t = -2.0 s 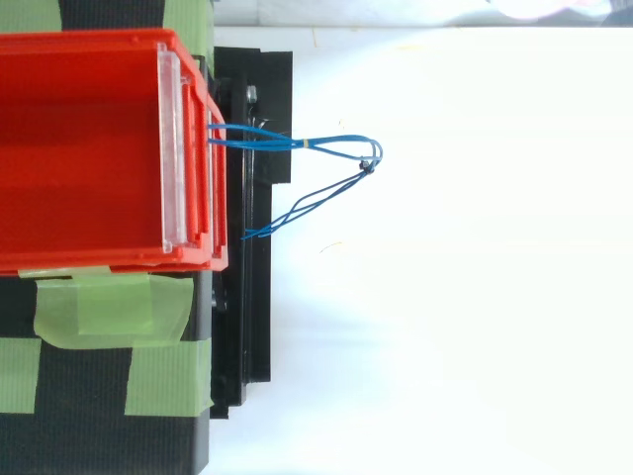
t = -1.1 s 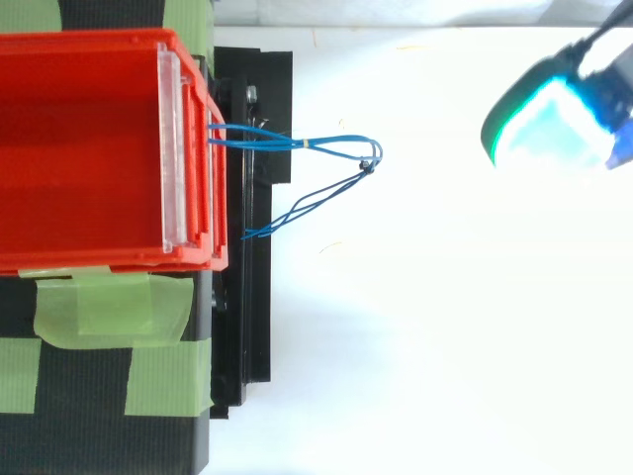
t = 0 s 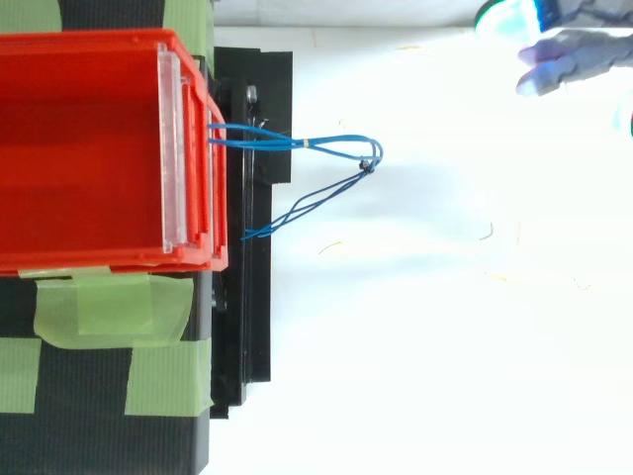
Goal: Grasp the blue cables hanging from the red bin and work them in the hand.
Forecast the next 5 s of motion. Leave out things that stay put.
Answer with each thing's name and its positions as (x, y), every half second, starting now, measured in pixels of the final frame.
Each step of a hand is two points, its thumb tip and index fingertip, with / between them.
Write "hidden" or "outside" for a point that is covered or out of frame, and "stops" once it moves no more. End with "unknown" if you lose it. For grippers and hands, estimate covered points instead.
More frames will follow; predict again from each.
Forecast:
blue cable bundle: (302, 163) (302, 163) (302, 163) (301, 165) (298, 189) (302, 205) (306, 217) (312, 220) (330, 214) (362, 216) (409, 182)
five-fingered robot hand: (618, 119)/(482, 35) (552, 139)/(404, 53) (481, 192)/(356, 81) (416, 256)/(299, 140) (395, 298)/(279, 166) (398, 302)/(289, 180) (402, 304)/(296, 192) (410, 297)/(303, 193) (430, 284)/(322, 178) (462, 281)/(354, 169) (514, 276)/(398, 188)

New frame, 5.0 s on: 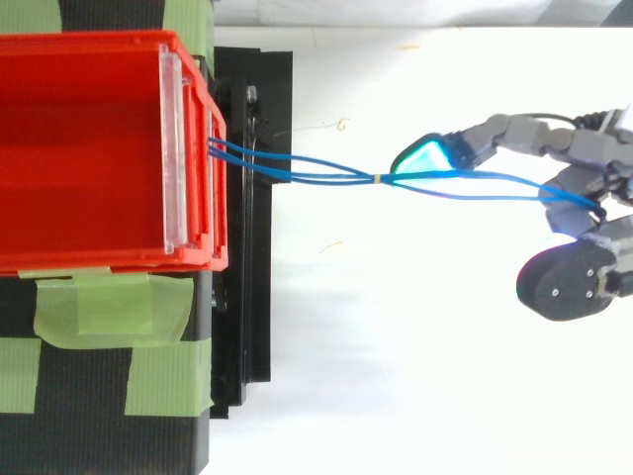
blue cable bundle: (408, 182) (426, 175) (435, 155) (432, 134) (429, 127) (423, 127) (416, 125) (419, 115) (416, 108) (417, 113) (419, 125)
five-fingered robot hand: (512, 277)/(397, 189) (542, 257)/(424, 181) (549, 218)/(434, 166) (543, 173)/(438, 113) (538, 146)/(434, 92) (524, 148)/(429, 96) (502, 151)/(422, 86) (477, 127)/(423, 67) (460, 106)/(420, 64) (453, 114)/(418, 76) (446, 132)/(416, 93)

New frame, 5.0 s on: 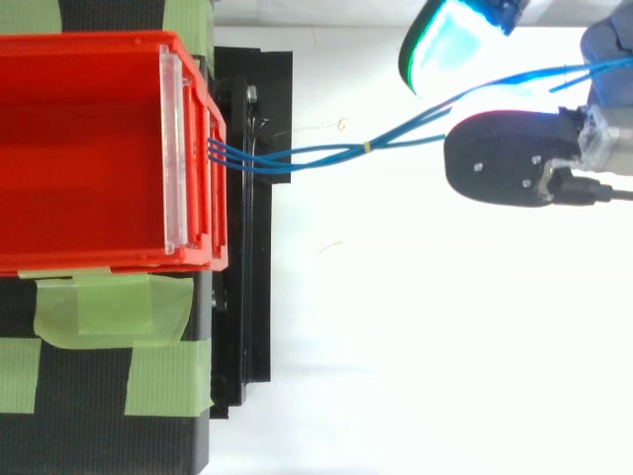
blue cable bundle: (419, 125) (417, 148) (419, 148) (419, 139) (418, 129) (420, 123) (433, 134) (446, 147) (443, 184) (440, 189) (449, 158)
five-fingered robot hand: (446, 132)/(416, 93) (449, 177)/(419, 133) (465, 218)/(421, 139) (455, 185)/(418, 121) (444, 152)/(415, 103) (439, 124)/(415, 90) (454, 124)/(425, 97) (471, 133)/(433, 107) (466, 207)/(435, 176) (465, 247)/(430, 189) (482, 213)/(441, 150)

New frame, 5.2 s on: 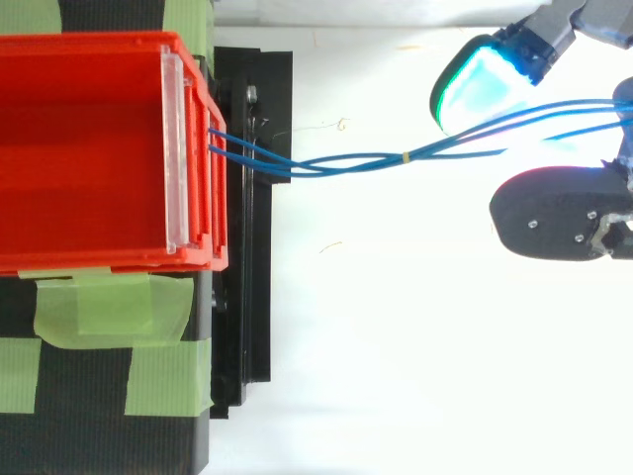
blue cable bundle: (454, 142) (437, 152) (428, 162) (413, 164) (393, 181) (394, 198) (400, 196) (401, 187) (406, 188) (411, 191) (412, 186)
five-fingered robot hand: (490, 193)/(447, 132) (447, 177)/(417, 133) (406, 191)/(385, 146) (350, 204)/(335, 156) (308, 218)/(297, 173) (312, 228)/(308, 198) (319, 219)/(318, 202) (314, 202)/(316, 189) (319, 201)/(318, 189) (326, 203)/(322, 191) (331, 203)/(320, 185)

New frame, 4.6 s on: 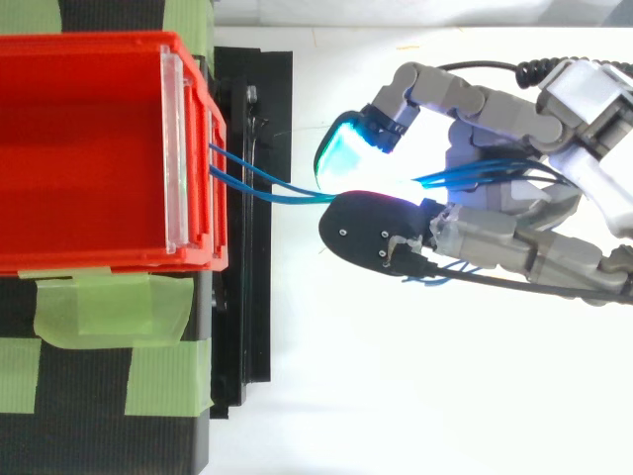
blue cable bundle: (412, 192) (412, 184) (412, 177) (414, 170) (416, 161) (419, 141) (419, 139) (421, 129) (421, 114) (418, 98) (420, 85)
five-fingered robot hand: (327, 204)/(322, 191) (332, 203)/(319, 183) (337, 201)/(316, 176) (341, 222)/(321, 175) (343, 234)/(327, 171) (344, 192)/(332, 154) (354, 197)/(347, 156) (369, 189)/(364, 145) (365, 166)/(364, 126) (351, 141)/(355, 108) (339, 116)/(347, 92)

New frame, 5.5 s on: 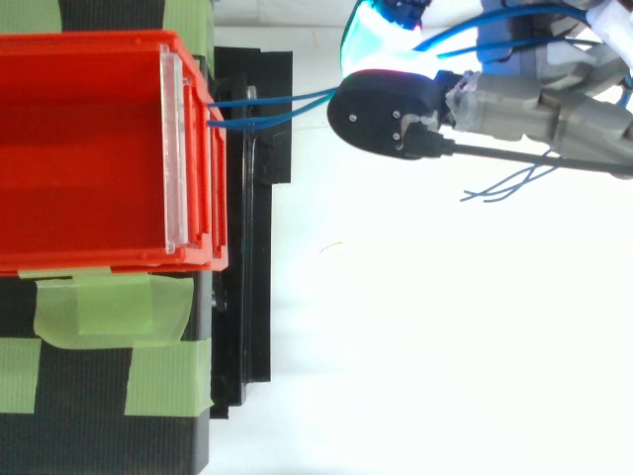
blue cable bundle: (444, 79) (444, 84) (441, 84) (436, 83) (435, 86) (434, 89) (425, 101) (414, 115) (408, 115) (404, 105) (402, 97)
five-fingered robot hand: (334, 87)/(348, 79) (335, 83)/(342, 81) (336, 91)/(331, 96) (332, 98)/(326, 100) (333, 102)/(323, 101) (335, 106)/(321, 100) (337, 137)/(327, 117) (339, 175)/(335, 138) (332, 181)/(339, 143) (319, 166)/(340, 137) (310, 153)/(341, 132)

